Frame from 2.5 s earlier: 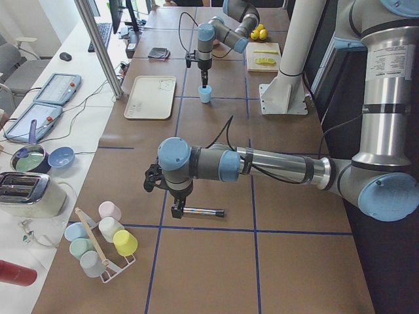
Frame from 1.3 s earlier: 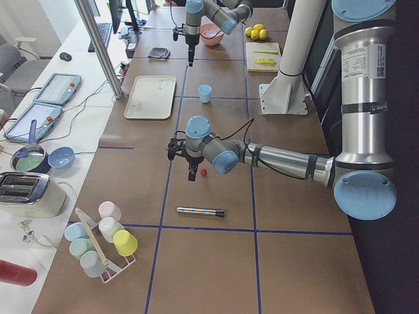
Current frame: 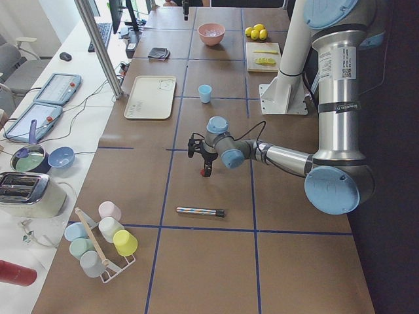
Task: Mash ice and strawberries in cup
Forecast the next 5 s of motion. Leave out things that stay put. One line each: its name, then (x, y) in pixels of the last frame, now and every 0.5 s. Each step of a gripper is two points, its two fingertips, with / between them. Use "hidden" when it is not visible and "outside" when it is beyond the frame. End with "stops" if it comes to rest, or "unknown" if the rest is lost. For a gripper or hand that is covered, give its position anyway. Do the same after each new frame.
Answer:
red strawberry: (204, 172) (204, 172) (204, 172) (204, 170) (204, 158) (204, 147) (202, 125) (200, 103) (199, 83) (201, 85) (202, 86)
robot's left gripper: (206, 176)/(206, 160) (205, 178)/(205, 163) (204, 178)/(205, 164) (204, 179)/(204, 166) (203, 173)/(203, 168) (203, 153)/(203, 148) (199, 113)/(199, 108) (196, 90)/(196, 86) (199, 86)/(198, 82) (202, 87)/(201, 84) (202, 88)/(201, 84)
robot's right gripper: (187, 22)/(185, 16) (187, 21)/(186, 16) (187, 21)/(186, 16) (187, 21)/(186, 15) (187, 21)/(186, 15) (190, 14)/(189, 8) (200, 6)/(198, 1) (205, 8)/(203, 3) (206, 5)/(205, 2) stops

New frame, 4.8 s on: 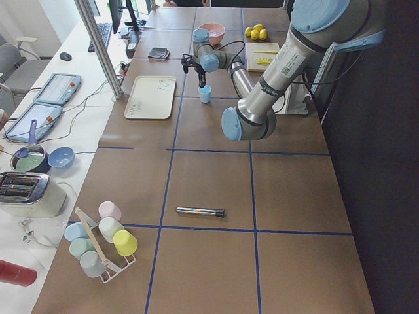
robot's left gripper: (202, 88)/(201, 84) (203, 90)/(201, 81) (204, 93)/(201, 81) (200, 104)/(200, 93) (193, 129)/(196, 116) (186, 164)/(190, 148) (177, 193)/(182, 175) (176, 214)/(180, 195) (179, 221)/(180, 202) (185, 221)/(186, 203) (188, 221)/(190, 203)

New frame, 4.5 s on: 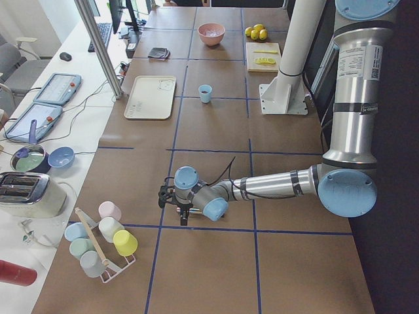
steel muddler with black tip: (200, 211) (200, 211) (200, 211) (197, 199) (191, 172) (185, 145) (183, 118) (189, 89) (194, 64) (197, 61) (201, 58)
robot's left gripper: (185, 221)/(186, 203) (188, 221)/(190, 203) (189, 220)/(191, 204) (189, 216)/(190, 210) (191, 190)/(192, 184) (175, 149)/(178, 144) (171, 113)/(174, 108) (183, 76)/(187, 72) (185, 58)/(189, 54) (190, 51)/(194, 47) (196, 48)/(200, 46)

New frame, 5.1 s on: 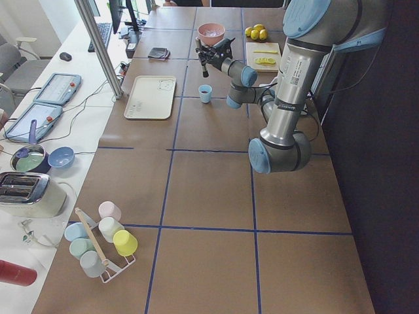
steel muddler with black tip: (202, 58) (201, 62) (200, 66) (200, 70) (201, 73) stops
robot's left gripper: (196, 49)/(200, 47) (194, 57)/(198, 54) (195, 61)/(198, 58) (195, 63)/(199, 60) (196, 66)/(200, 64) (198, 67)/(202, 64) stops

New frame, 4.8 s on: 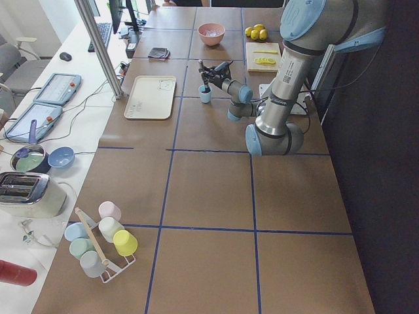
steel muddler with black tip: (204, 77) (200, 71) (197, 61) (197, 42) (193, 50) (189, 61) (189, 83) (189, 105) (198, 132) (202, 160) (201, 188)
robot's left gripper: (199, 70)/(203, 67) (197, 68)/(200, 65) (191, 56)/(195, 53) (191, 35)/(194, 32) (187, 38)/(190, 34) (181, 57)/(183, 52) (174, 77)/(176, 72) (175, 104)/(175, 99) (187, 134)/(187, 129) (197, 163)/(197, 157) (191, 190)/(192, 185)

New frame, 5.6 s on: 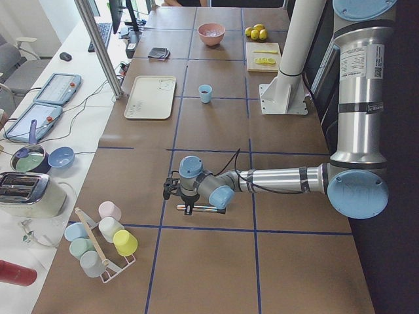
robot's left gripper: (190, 212)/(191, 207) (186, 216)/(187, 210) (185, 217)/(186, 207) (183, 219)/(187, 201) (179, 216)/(184, 198) (169, 220)/(177, 199) (181, 231)/(186, 207) (184, 235)/(188, 211) stops
robot's right gripper: outside outside outside outside outside outside outside (204, 1)/outside (206, 4)/outside (207, 6)/(206, 1) (206, 7)/(205, 3)

